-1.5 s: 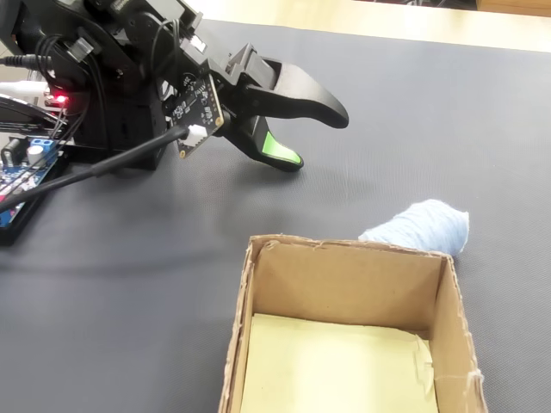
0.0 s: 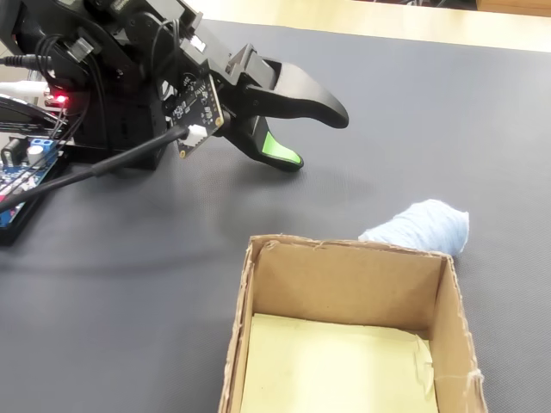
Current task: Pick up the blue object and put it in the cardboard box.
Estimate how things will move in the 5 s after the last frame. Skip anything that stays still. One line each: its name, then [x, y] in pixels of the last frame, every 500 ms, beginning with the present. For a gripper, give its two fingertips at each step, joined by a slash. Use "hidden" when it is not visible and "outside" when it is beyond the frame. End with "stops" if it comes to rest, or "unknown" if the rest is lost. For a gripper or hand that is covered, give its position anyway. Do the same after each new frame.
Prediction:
light blue yarn spool: [414, 237] [414, 237] [414, 237] [414, 237] [414, 237] [414, 237] [414, 237] [414, 237] [414, 237] [416, 239] [429, 235]
gripper: [329, 143]/[295, 165] [329, 143]/[295, 165] [329, 143]/[295, 165] [329, 143]/[295, 165] [329, 143]/[295, 165] [329, 143]/[295, 165] [339, 139]/[305, 159] [369, 123]/[334, 141] [417, 147]/[371, 153] [425, 228]/[379, 217] [429, 250]/[399, 242]

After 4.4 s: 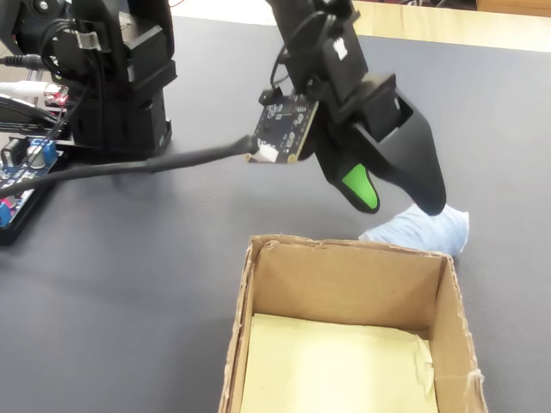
light blue yarn spool: [414, 237] [425, 244] [443, 200] [445, 169] [385, 196] [350, 280] [332, 405] stops
gripper: [423, 215]/[377, 206] [432, 250]/[392, 239] [436, 234]/[411, 235] [505, 125]/[478, 148] [397, 235]/[380, 247] [389, 254]/[359, 266] [432, 184]/[391, 211] [442, 73]/[401, 118] [360, 131]/[325, 156] [328, 151]/[294, 171] [327, 152]/[293, 171]

